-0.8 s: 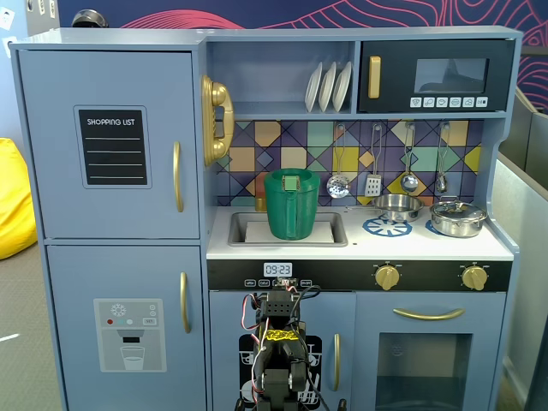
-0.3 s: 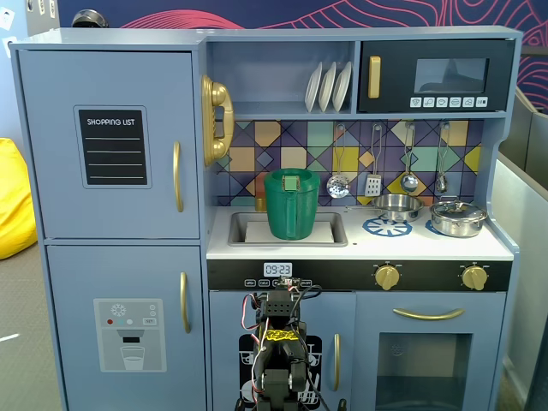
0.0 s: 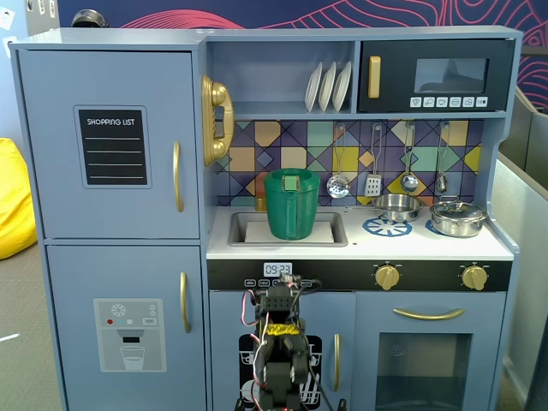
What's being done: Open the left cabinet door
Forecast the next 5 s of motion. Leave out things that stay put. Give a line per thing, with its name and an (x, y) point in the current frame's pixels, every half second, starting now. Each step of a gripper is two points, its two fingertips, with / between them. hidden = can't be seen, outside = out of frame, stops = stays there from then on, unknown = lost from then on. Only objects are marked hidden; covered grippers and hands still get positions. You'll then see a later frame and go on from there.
blue cabinet door with shopping list: (114, 146) (114, 146) (114, 146) (114, 146) (114, 146) (113, 149) (109, 152) (105, 154) (106, 153) (93, 158) (85, 160)
gripper: (287, 362)/(285, 362) (247, 274)/(244, 274) (218, 200)/(211, 200) (198, 197)/(190, 201) (192, 191)/(177, 197) (176, 187)/(163, 193) (138, 196)/(128, 205) (172, 190)/(162, 198) (213, 190)/(204, 195) (173, 195)/(166, 201) (157, 198)/(151, 204)

